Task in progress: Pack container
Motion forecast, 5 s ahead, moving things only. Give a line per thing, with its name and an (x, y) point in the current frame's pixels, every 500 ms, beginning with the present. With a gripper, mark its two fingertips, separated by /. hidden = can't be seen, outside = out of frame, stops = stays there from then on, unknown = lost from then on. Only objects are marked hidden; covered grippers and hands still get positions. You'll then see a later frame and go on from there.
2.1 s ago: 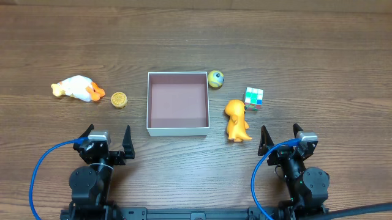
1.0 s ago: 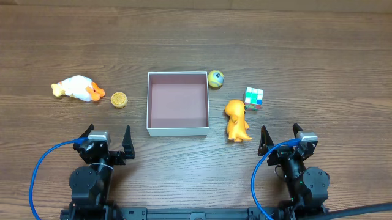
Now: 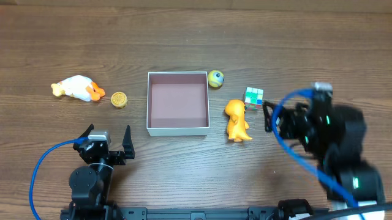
multicoloured puzzle cube: (254, 98) (254, 98) (254, 98) (254, 98) (254, 98) (254, 98) (254, 99) (258, 99) (261, 90) (264, 62) hidden
robot's right gripper: (262, 102)/(292, 103) (239, 93)/(263, 95) (254, 92)/(282, 97) (248, 94)/(274, 100) (247, 91)/(273, 98) (239, 94)/(264, 100) (246, 98)/(263, 102) (255, 98)/(269, 100) (257, 86)/(272, 88) (246, 63)/(263, 65) (190, 79)/(206, 76)

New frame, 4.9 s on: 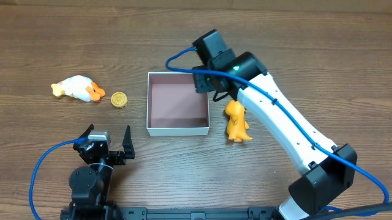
robot's right gripper: (197, 80)/(214, 76) (183, 87)/(199, 84) (185, 86)/(200, 85) (187, 84)/(202, 83) (185, 84)/(204, 83) (183, 85)/(206, 83) (178, 70)/(205, 66) (227, 45)/(253, 51) (219, 64)/(241, 69) (210, 68)/(232, 73) (209, 74)/(230, 79)

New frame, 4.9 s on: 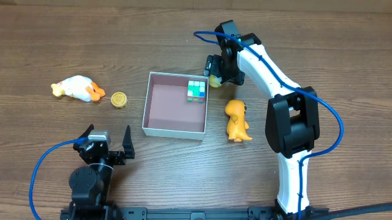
yellow ball with eye: (216, 79) (216, 79) (217, 79) (218, 80) (221, 70) (223, 57) (186, 79) (177, 83) (177, 91) (179, 89) (183, 88)
robot's right gripper: (209, 74)/(231, 80) (209, 73)/(228, 78) (209, 73)/(227, 78) (214, 75)/(223, 77) (221, 69)/(230, 70) (220, 51)/(230, 52) (181, 76)/(191, 74) (169, 78)/(179, 75) (171, 89)/(180, 85) (170, 87)/(181, 82) (177, 82)/(191, 76)

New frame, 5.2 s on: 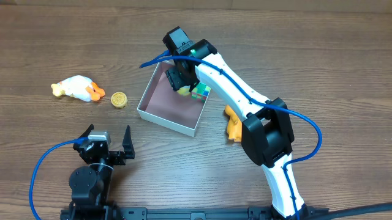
multicoloured puzzle cube: (202, 90) (203, 89) (203, 89) (203, 89) hidden hidden hidden (208, 87) stops
yellow ball with eye: (184, 87) (184, 83) hidden hidden hidden hidden (185, 84) (188, 92) (190, 93) hidden hidden
white box with pink interior: (177, 98) (178, 97) (178, 97) (178, 97) (178, 97) (178, 97) (180, 98) (192, 104) stops
robot's right gripper: (175, 83)/(193, 75) (175, 87)/(197, 77) (175, 93)/(192, 85) (186, 95)/(191, 93) (188, 98)/(194, 95) (193, 100)/(198, 98) (199, 99)/(204, 97) (215, 90)/(220, 88) (202, 92)/(209, 89) (180, 105)/(187, 101) (172, 108)/(179, 104)

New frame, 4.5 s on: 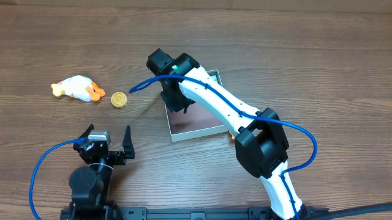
white box with pink interior: (195, 105) (194, 105) (192, 105) (191, 105) (189, 105) stops
robot's right gripper: (179, 105)/(186, 102) (172, 108)/(178, 104) (168, 105)/(174, 102) (165, 102)/(171, 98) (162, 100)/(169, 96) (161, 100)/(171, 94) (171, 93)/(192, 81) (196, 74)/(221, 67) (232, 72)/(258, 72) (236, 75)/(263, 76) (243, 100)/(271, 103)

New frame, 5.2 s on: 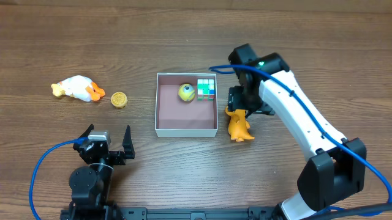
orange toy dinosaur: (238, 121) (238, 121) (238, 121) (239, 121) (241, 121) (239, 116) (220, 102) (202, 89) (180, 112) (181, 116) (183, 119)
robot's right gripper: (236, 109)/(262, 111) (232, 120)/(252, 121) (231, 116)/(246, 118) (234, 121)/(244, 121) (238, 121)/(239, 121) (244, 110)/(244, 110) (246, 69)/(246, 69) (210, 89)/(210, 89) (188, 112)/(188, 112) (188, 115)/(188, 115) (188, 119)/(188, 119)

